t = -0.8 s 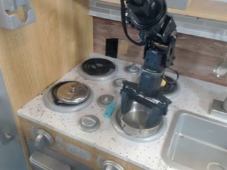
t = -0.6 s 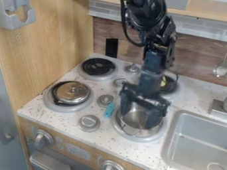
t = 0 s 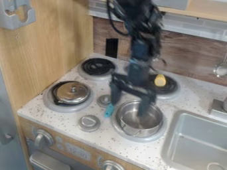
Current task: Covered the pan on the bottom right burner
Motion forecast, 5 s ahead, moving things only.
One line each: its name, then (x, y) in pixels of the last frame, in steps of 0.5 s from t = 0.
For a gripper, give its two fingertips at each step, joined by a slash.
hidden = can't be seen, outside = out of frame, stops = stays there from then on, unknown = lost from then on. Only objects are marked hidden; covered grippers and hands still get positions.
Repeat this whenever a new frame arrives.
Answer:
silver pan lid: (73, 93) (73, 93) (73, 93) (73, 93) (73, 93) (74, 93) (75, 93) (84, 90) (98, 85) (122, 91) (137, 99)
black robot gripper: (114, 105)/(140, 116) (81, 89)/(106, 94) (63, 82)/(87, 85) (67, 83)/(89, 87) (65, 84)/(87, 88) (67, 87)/(83, 90) (70, 89)/(79, 90) (79, 86)/(87, 87) (94, 81)/(101, 82) (118, 87)/(126, 89) (132, 94)/(141, 97)

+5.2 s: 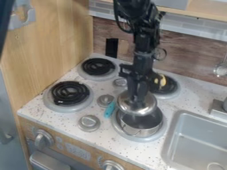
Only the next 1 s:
silver pan lid: (137, 103) (138, 109) (140, 114)
black robot gripper: (132, 98)/(140, 101) (134, 104)/(142, 107) (136, 110)/(144, 114)

